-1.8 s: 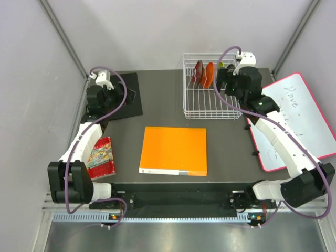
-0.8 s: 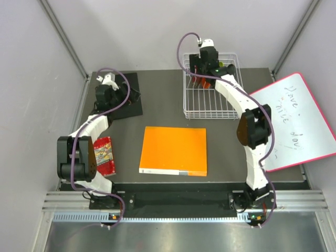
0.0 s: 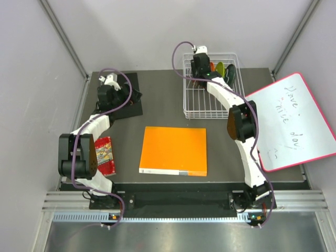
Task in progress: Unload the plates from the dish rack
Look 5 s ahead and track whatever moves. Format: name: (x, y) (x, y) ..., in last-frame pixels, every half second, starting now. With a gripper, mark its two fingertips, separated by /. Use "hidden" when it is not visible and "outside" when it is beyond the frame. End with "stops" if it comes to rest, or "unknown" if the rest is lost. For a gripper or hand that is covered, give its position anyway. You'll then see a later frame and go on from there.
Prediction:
red floral plate: (198, 74) (198, 75) hidden hidden (189, 83) (177, 97) (172, 98) (162, 95) (157, 95) stops
robot's left gripper: (129, 99)/(141, 94) (128, 100)/(141, 95) (127, 101)/(140, 96) (132, 100)/(145, 96) (147, 92)/(153, 88) (159, 97)/(163, 94) (165, 97)/(165, 97) (144, 93)/(144, 93) (148, 97)/(148, 97) (148, 97)/(151, 92) (147, 97)/(152, 90)
robot's right gripper: (197, 73)/(203, 72) (202, 71)/(203, 71) (203, 67)/(203, 67) (215, 59)/(215, 59) (200, 81)/(200, 81) (187, 94)/(187, 94) (187, 94)/(189, 94) (204, 76)/(214, 77) (206, 70)/(216, 71) (209, 69)/(220, 70) (208, 71)/(218, 71)

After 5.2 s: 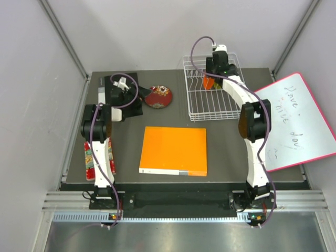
orange plate: (209, 76) (209, 76) hidden (202, 77) (190, 91) (181, 101) (179, 103) (172, 100) (159, 94) stops
robot's left gripper: (146, 98)/(152, 91) (142, 100)/(151, 94) (134, 95)/(146, 91) (142, 102)/(155, 99) (163, 101)/(173, 100) (164, 102)/(174, 101) (166, 102)/(170, 101) (166, 98)/(166, 98) (147, 88)/(148, 88) (148, 92)/(148, 92) (145, 94)/(152, 90)
robot's right gripper: (208, 72)/(217, 72) (213, 74)/(213, 74) (214, 74)/(214, 74) (216, 72)/(216, 72) (200, 92)/(200, 92) (192, 103)/(192, 103) (189, 104)/(189, 104) (188, 101)/(195, 102) (207, 80)/(216, 82) (209, 77)/(218, 78) (213, 74)/(223, 75)

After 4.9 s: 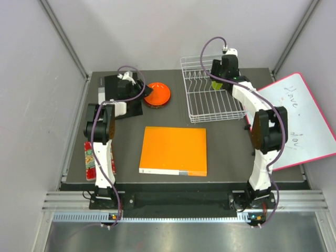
red floral plate: (157, 97) (154, 97) (151, 97) (150, 97) (150, 97) (150, 97) (150, 97) (152, 97) (155, 97) stops
robot's left gripper: (145, 94)/(152, 90) (142, 95)/(152, 90) (139, 96)/(151, 92) (137, 97)/(151, 95) (140, 96)/(154, 95) (133, 95)/(148, 95) (128, 96)/(143, 95) (137, 99)/(151, 96) (143, 98)/(156, 93) (134, 100)/(148, 96) (131, 97)/(146, 93)
robot's right gripper: (212, 75)/(222, 76) (216, 71)/(228, 72) (217, 73)/(226, 73) (218, 75)/(225, 75) (218, 74)/(226, 74) (219, 74)/(225, 74) (221, 74)/(224, 74) (221, 74)/(224, 74) (223, 75)/(223, 75) (224, 76)/(224, 76) (231, 75)/(231, 75)

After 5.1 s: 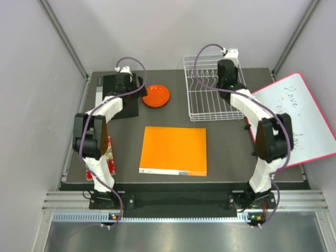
orange plate: (156, 96) (156, 96) (156, 96) (156, 96) (156, 96) (156, 96) (152, 96) (151, 96) (147, 96) (150, 97) (152, 98)
lime green plate: hidden (204, 90) (188, 105) (180, 106) (177, 102) (159, 95) (156, 93) (152, 92) (148, 93) (151, 96) (153, 97)
robot's left gripper: (131, 96)/(146, 92) (153, 97)/(163, 94) (167, 101)/(176, 99) (171, 99)/(171, 99) (164, 97)/(164, 97) (147, 92)/(148, 92) (144, 93)/(144, 93) (141, 92)/(141, 92) (135, 96)/(147, 90) stops
robot's right gripper: (232, 74)/(233, 74) (212, 91)/(212, 91) (190, 106)/(190, 106) (189, 106)/(189, 106) (198, 100)/(205, 102) (217, 82)/(227, 84) (217, 82)/(228, 84) (217, 83)/(228, 85) (218, 83)/(228, 85) (220, 83)/(231, 85) (220, 83)/(231, 85)

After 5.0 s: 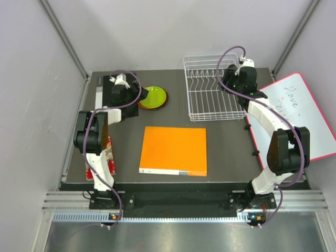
robot's left gripper: (136, 97)/(147, 91) (132, 94)/(144, 88) (134, 96)/(146, 91) (139, 98)/(150, 93) (142, 98)/(154, 93) (133, 102)/(147, 97) (133, 93)/(148, 88) (142, 91)/(157, 88) (144, 92)/(158, 90) stops
robot's right gripper: (220, 83)/(231, 85) (220, 85)/(231, 87) (220, 85)/(231, 87) (220, 86)/(231, 89) (220, 87)/(231, 89) (227, 79)/(239, 81) (229, 76)/(238, 77) (233, 77)/(240, 77) (234, 78)/(234, 78) (238, 76)/(238, 76) (241, 72)/(242, 72)

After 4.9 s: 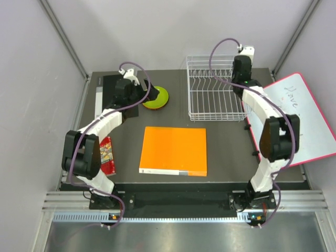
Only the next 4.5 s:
dark teal plate: hidden (215, 84) (192, 101) (186, 104) (184, 104) (154, 91) (154, 95) stops
robot's left gripper: (144, 95)/(158, 92) (160, 97)/(169, 94) (176, 105)/(182, 102) (180, 105)/(181, 104) (176, 102)/(177, 102) (146, 89)/(148, 88) (147, 94)/(148, 94) (143, 97)/(152, 93) (136, 95)/(149, 91) (137, 96)/(153, 96)
robot's right gripper: (241, 73)/(242, 73) (219, 92)/(220, 92) (199, 106)/(199, 106) (192, 109)/(193, 109) (190, 108)/(194, 110) (196, 106)/(203, 107) (197, 109)/(204, 111) (196, 114)/(203, 115) (205, 115)/(213, 115) (227, 122)/(238, 124)

